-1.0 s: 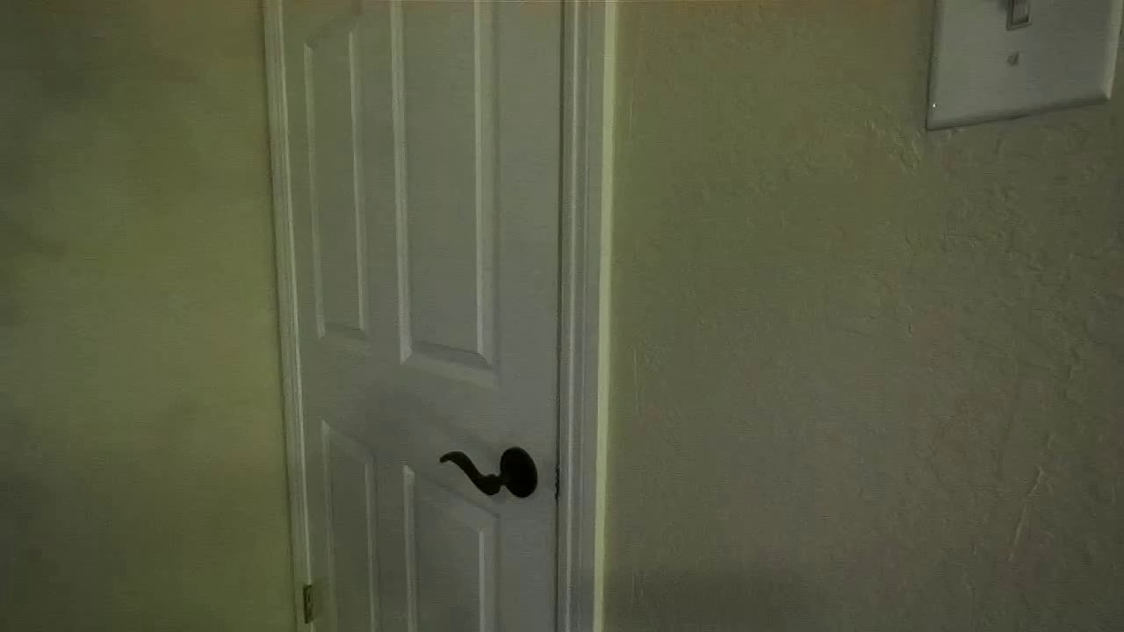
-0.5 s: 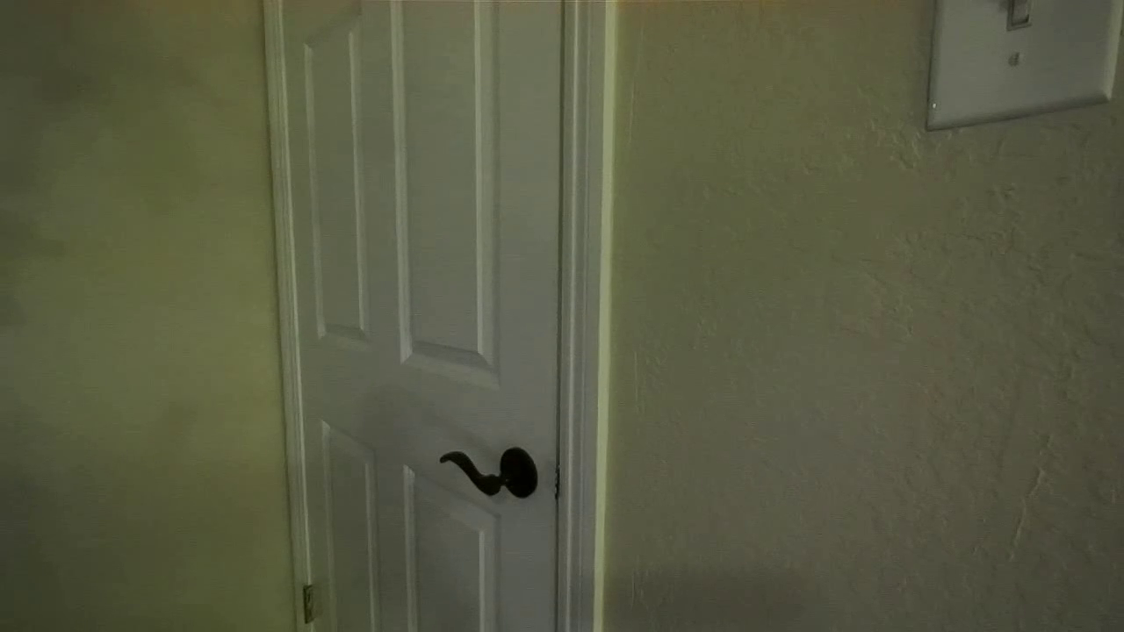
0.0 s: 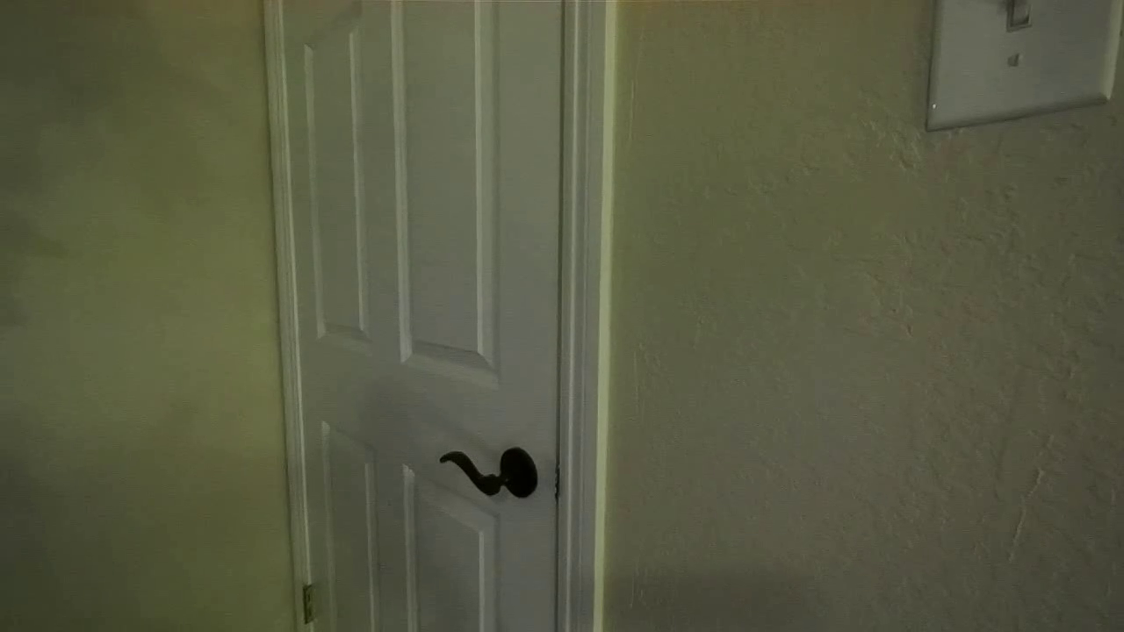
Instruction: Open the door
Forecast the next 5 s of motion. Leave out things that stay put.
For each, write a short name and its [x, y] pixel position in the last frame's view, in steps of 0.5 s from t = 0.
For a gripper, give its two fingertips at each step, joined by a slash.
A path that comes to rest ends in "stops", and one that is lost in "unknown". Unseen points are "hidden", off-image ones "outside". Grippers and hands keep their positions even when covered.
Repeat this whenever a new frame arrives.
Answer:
gripper: outside [66, 582]/[40, 517] [304, 482]/[265, 446] [323, 475]/[282, 441] [322, 497]/[301, 452] [353, 497]/[357, 449] [404, 482]/[420, 433] [442, 480]/[461, 432] [454, 470]/[466, 438] [453, 477]/[460, 459] [453, 491]/[459, 473]

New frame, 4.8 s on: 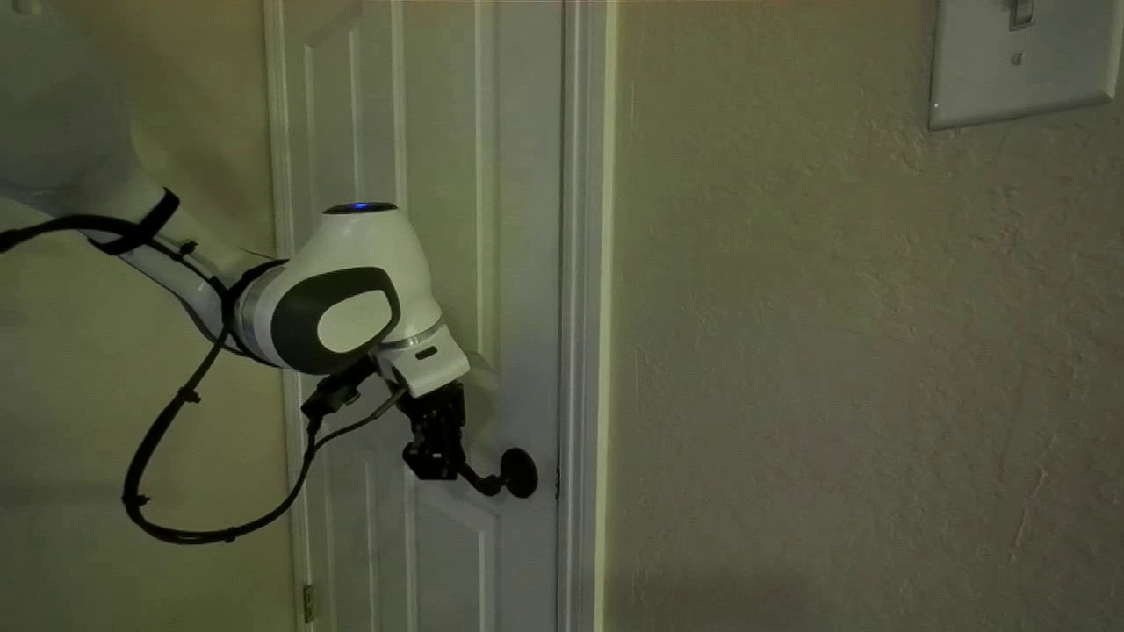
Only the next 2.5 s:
white paneled door with dark lever handle: [428, 312] [428, 312] [418, 313] [380, 314] [337, 315] [316, 316]
gripper: [452, 481]/[459, 463] [457, 514]/[461, 500] [441, 543]/[446, 528] [364, 560]/[368, 546] [254, 555]/[259, 522] [161, 505]/[160, 449]

